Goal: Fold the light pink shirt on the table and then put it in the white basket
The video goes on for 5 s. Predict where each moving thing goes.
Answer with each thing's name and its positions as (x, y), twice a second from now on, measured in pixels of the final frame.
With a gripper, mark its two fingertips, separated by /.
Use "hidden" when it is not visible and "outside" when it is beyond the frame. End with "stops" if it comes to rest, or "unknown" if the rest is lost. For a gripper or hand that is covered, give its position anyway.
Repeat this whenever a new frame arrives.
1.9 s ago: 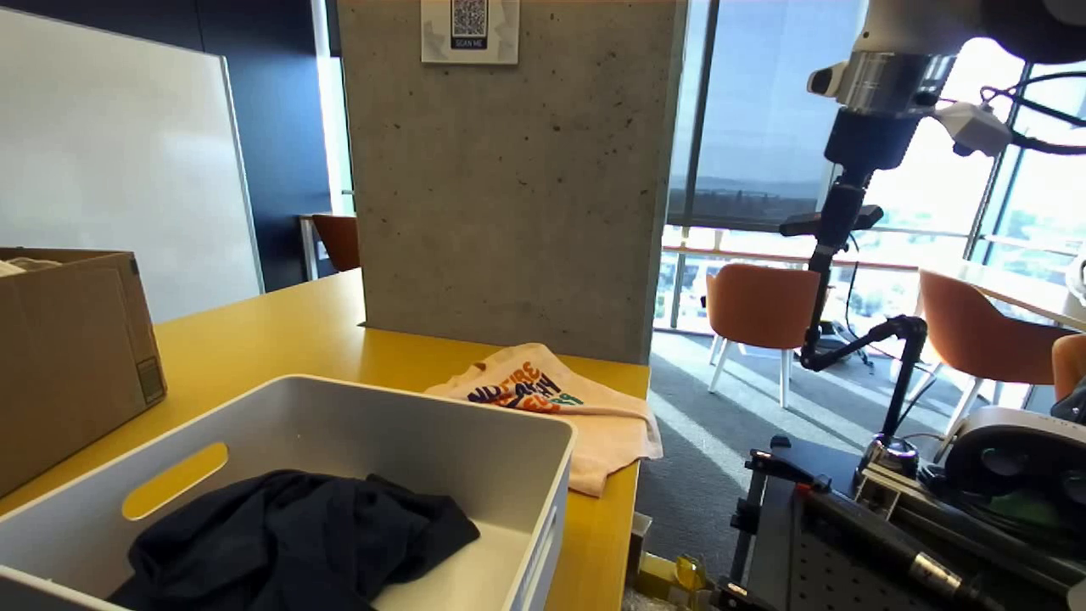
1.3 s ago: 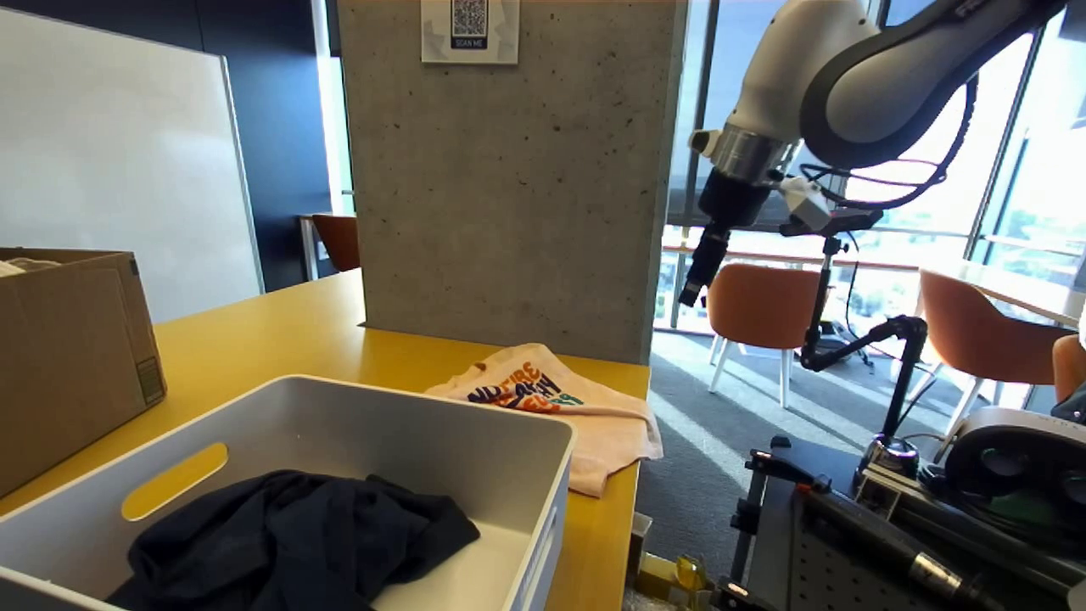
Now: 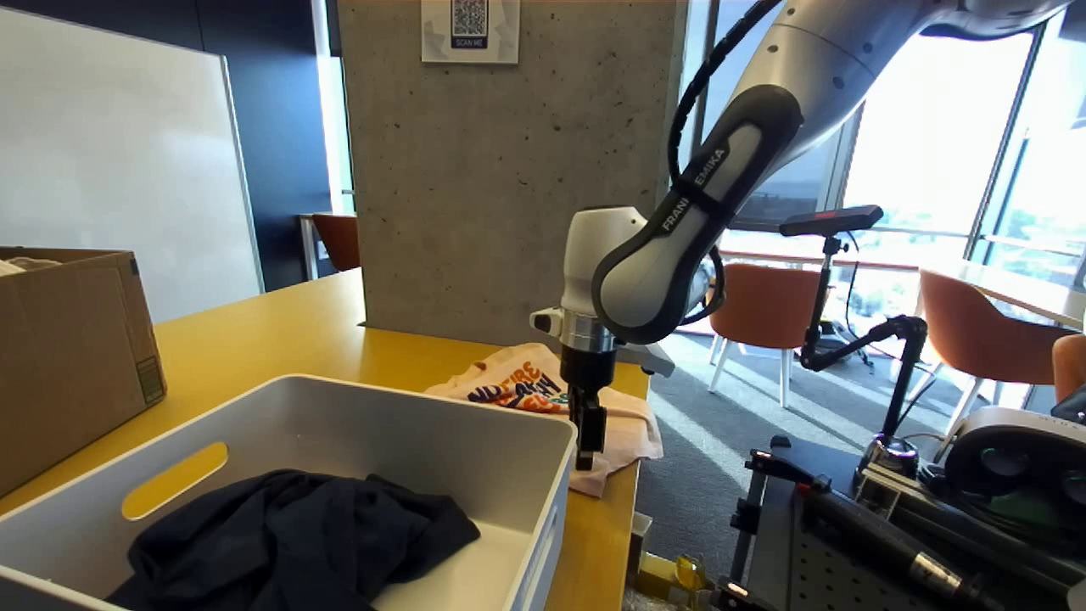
gripper: (574, 433)/(583, 467) (562, 453)/(571, 485) (552, 460)/(555, 472) (519, 450)/(520, 453) (489, 374)/(489, 376) (529, 332)/(529, 334) (565, 325)/(562, 335) (570, 331)/(562, 354) (626, 360)/(618, 387) (626, 399)/(617, 431) (609, 430)/(601, 459)

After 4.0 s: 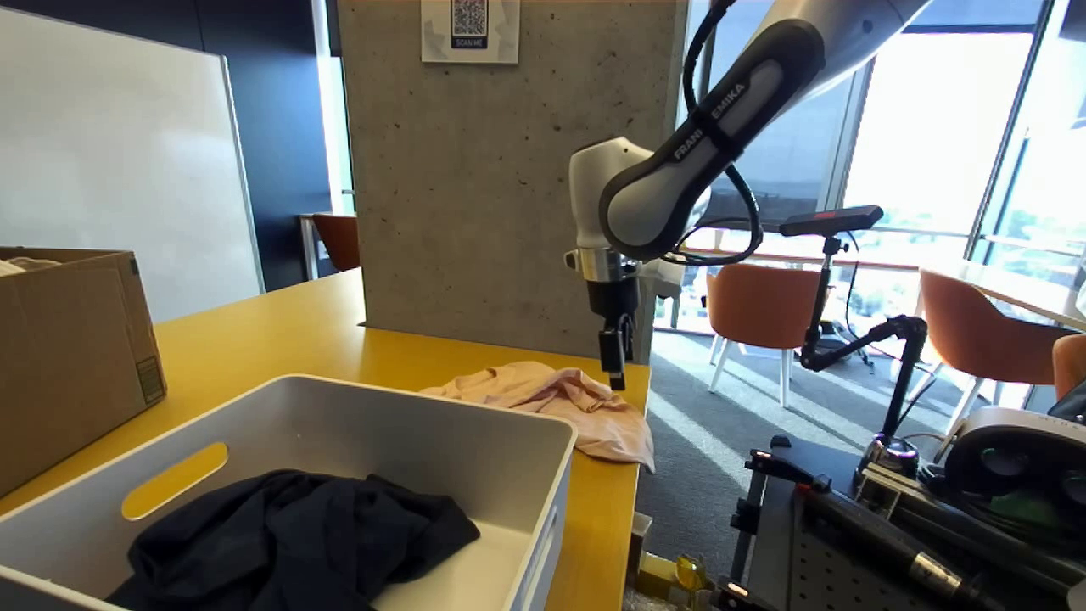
light pink shirt: (535, 409) (535, 409) (535, 409) (531, 411) (511, 419) (506, 414) (525, 401) (526, 416) stops
gripper: (626, 360)/(618, 387) (626, 399)/(617, 431) (609, 430)/(601, 459) (595, 439)/(592, 450) (549, 414)/(548, 415) (512, 363)/(512, 364) (563, 340)/(562, 341) (586, 328)/(576, 340) (590, 335)/(573, 359) (593, 396)/(578, 425) (597, 425)/(587, 444)

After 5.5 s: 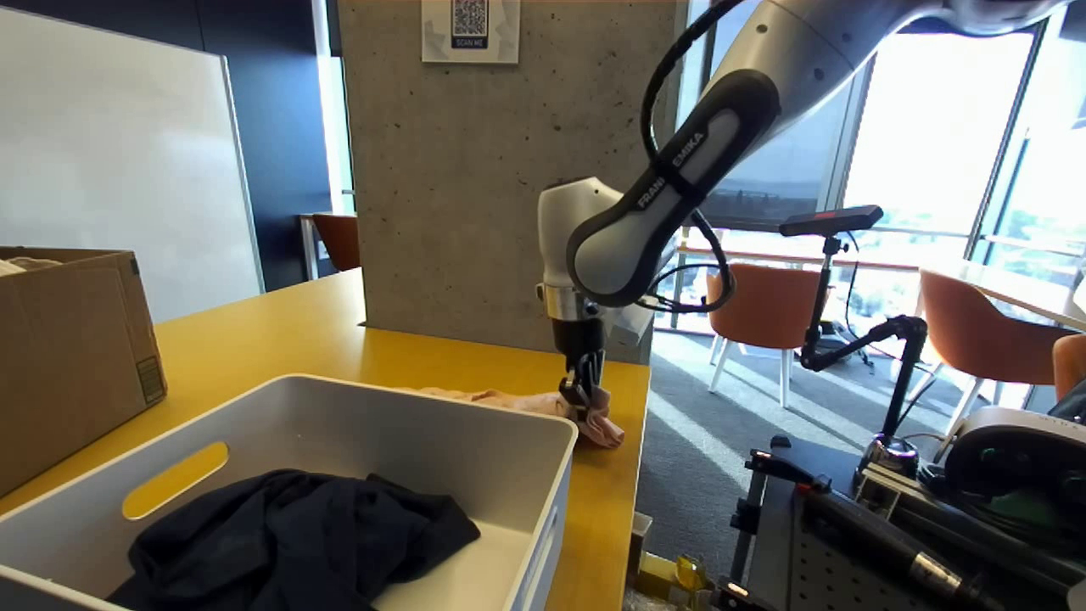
light pink shirt: (519, 424) (545, 391) (548, 393) (521, 397) (489, 400) (483, 402) (480, 403) (478, 404) (479, 408) (479, 403) (475, 369)
gripper: (587, 418)/(586, 420) (584, 330)/(582, 331) (565, 332)/(564, 333) (518, 357)/(518, 359) (482, 372)/(481, 374) (471, 403)/(469, 411) (505, 338)/(495, 360) (510, 354)/(499, 384) (502, 402)/(492, 435) (494, 430)/(488, 454) (498, 418)/(495, 426)

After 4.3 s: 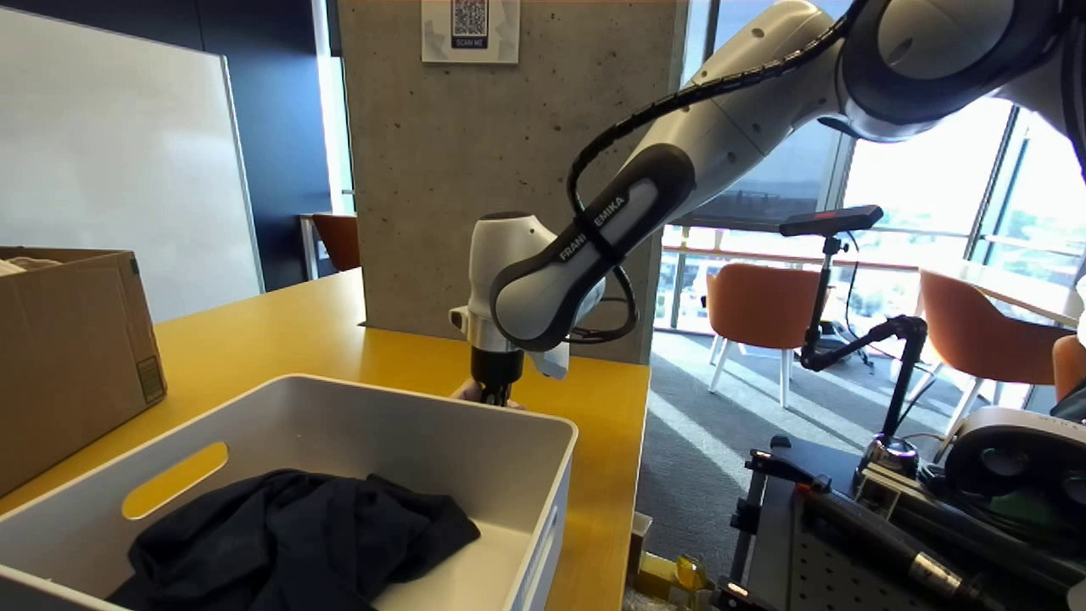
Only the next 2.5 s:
light pink shirt: (480, 414) (476, 380) (473, 347) (454, 334) (406, 364) (358, 394)
gripper: (497, 425)/(489, 455) (493, 430)/(490, 441) (510, 365)/(506, 372) (462, 266)/(456, 272) (325, 210)/(313, 217) (349, 306)/(338, 317)

